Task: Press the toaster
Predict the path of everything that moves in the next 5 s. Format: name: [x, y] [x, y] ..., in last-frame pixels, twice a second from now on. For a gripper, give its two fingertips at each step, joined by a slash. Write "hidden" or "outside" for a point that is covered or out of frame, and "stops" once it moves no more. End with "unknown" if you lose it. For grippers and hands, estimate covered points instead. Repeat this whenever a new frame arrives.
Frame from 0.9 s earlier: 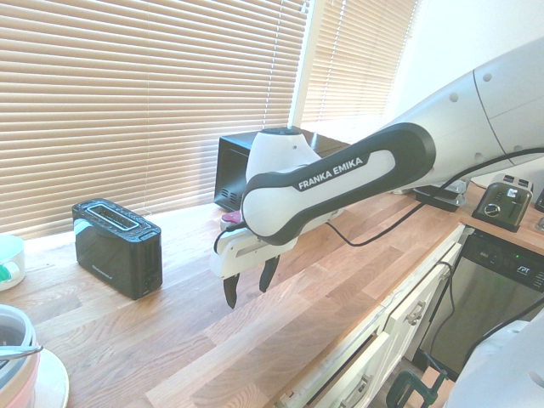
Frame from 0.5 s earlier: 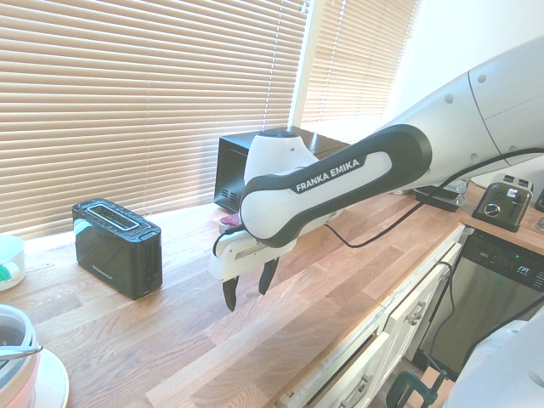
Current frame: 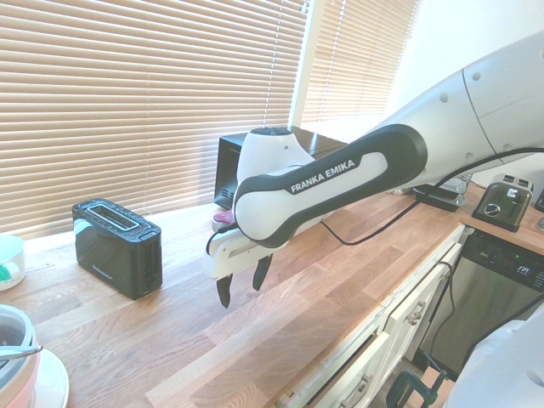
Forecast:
robot gripper: [226, 307]/[257, 290] [213, 296]/[241, 276] [183, 280]/[211, 256] [166, 268]/[193, 242] [152, 256]/[179, 231] [139, 244]/[166, 219] [133, 246]/[159, 223] [135, 255]/[159, 231] [140, 253]/[163, 228] stops

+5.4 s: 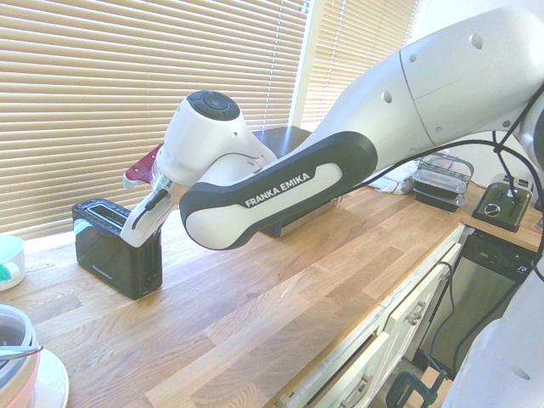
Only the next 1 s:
robot gripper: [136, 251]/[159, 228] [135, 258]/[157, 238] [135, 267]/[155, 249]

